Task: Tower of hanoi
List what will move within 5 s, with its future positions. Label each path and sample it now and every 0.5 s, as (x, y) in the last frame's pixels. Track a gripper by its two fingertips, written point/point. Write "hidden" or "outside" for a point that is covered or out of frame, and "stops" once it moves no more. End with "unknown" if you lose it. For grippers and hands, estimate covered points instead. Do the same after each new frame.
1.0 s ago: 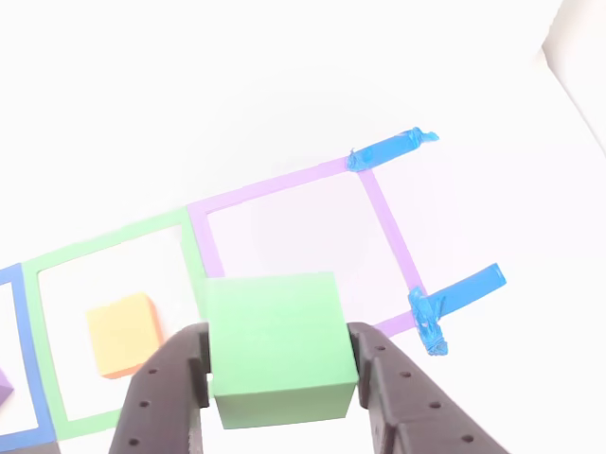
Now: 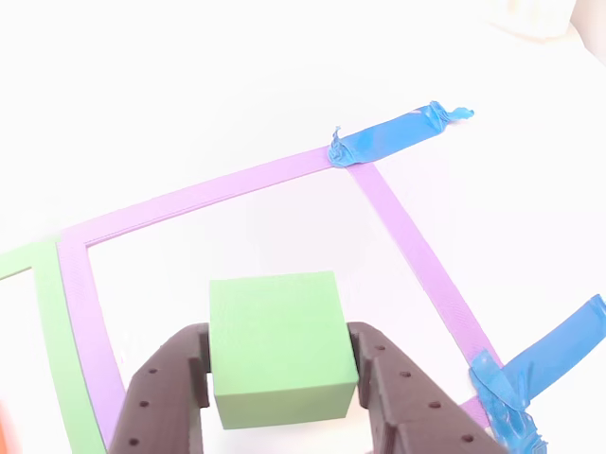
green cube: (280, 350) (270, 368) (290, 349) (331, 307) (394, 274) (477, 285) (539, 330) hidden hidden hidden hidden
robot gripper: (201, 327)/(354, 326) (180, 329)/(353, 326) (206, 330)/(352, 326) (261, 331)/(352, 326) (295, 331)/(352, 326) (296, 331)/(352, 326) (282, 330)/(352, 326) (188, 333)/(352, 326) (80, 340)/(352, 326) stops

